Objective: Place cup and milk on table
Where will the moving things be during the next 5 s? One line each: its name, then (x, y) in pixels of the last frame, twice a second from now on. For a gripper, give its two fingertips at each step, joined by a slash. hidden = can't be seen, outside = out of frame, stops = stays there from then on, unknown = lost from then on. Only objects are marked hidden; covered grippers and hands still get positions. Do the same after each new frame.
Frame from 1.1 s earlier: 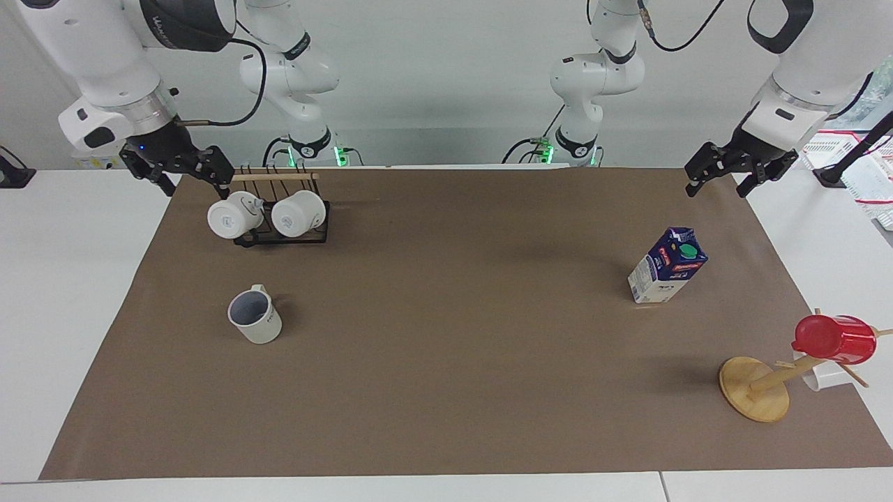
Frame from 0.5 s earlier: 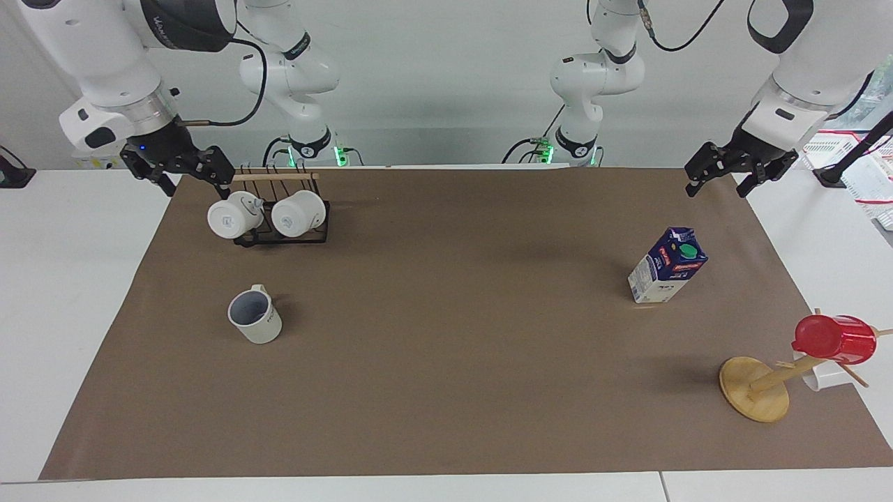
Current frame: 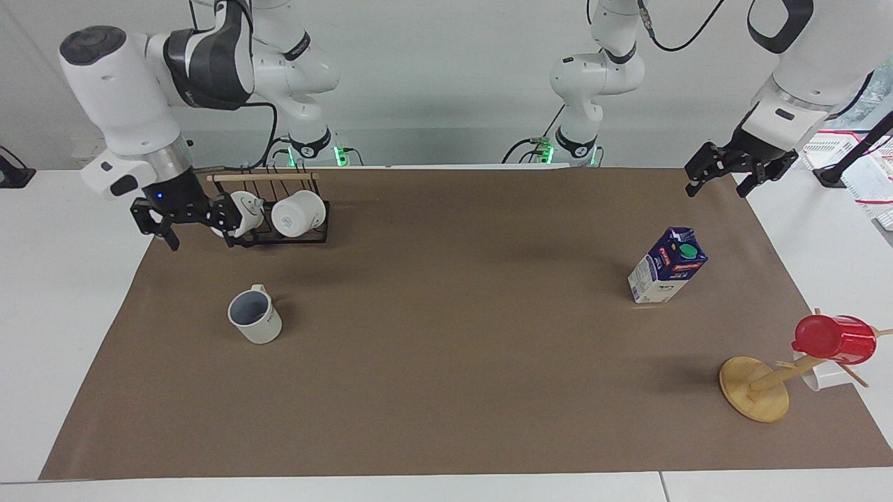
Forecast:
white mug with dark interior: (255, 314) (255, 314) (255, 314) (257, 314) (263, 312) (320, 295) (397, 288) (432, 286) stops
blue and white milk carton: (667, 266) (667, 266) (667, 266) (667, 266) (667, 266) (667, 266) (667, 266) (667, 266) (667, 266) (666, 268) (643, 272)
robot's left gripper: (693, 193)/(741, 193) (693, 193)/(741, 193) (693, 193)/(741, 193) (693, 193)/(741, 193) (693, 193)/(741, 193) (692, 200)/(740, 199) (683, 224)/(728, 223) (677, 250)/(716, 246) (661, 257)/(699, 252) (672, 256)/(688, 254) (647, 254)/(664, 251)
robot's right gripper: (177, 244)/(229, 241) (192, 316)/(242, 306) (209, 325)/(254, 310) (219, 325)/(248, 315) (240, 322)/(242, 322) (290, 302)/(292, 301) (384, 290)/(386, 289) (415, 292)/(417, 291) (409, 294)/(411, 293) (414, 292)/(419, 291) (363, 287)/(403, 280)

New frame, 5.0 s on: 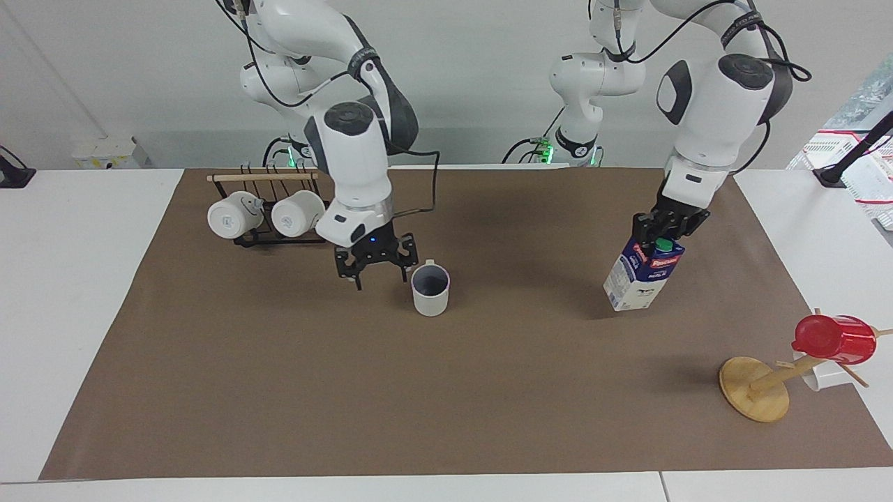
blue and white milk carton: (642, 272) (535, 282) (489, 287) (481, 284) stops
robot's left gripper: (645, 255)/(662, 251) (530, 265)/(548, 261) (482, 274)/(500, 270) (473, 272)/(491, 268) (468, 270)/(486, 267) (458, 270)/(494, 264) (481, 248)/(525, 239) (588, 238)/(632, 229) (671, 235)/(714, 231) (696, 196)/(743, 192) (692, 190)/(739, 187)
robot's right gripper: (360, 286)/(401, 279) (243, 232)/(294, 235) (170, 180)/(221, 186) stops

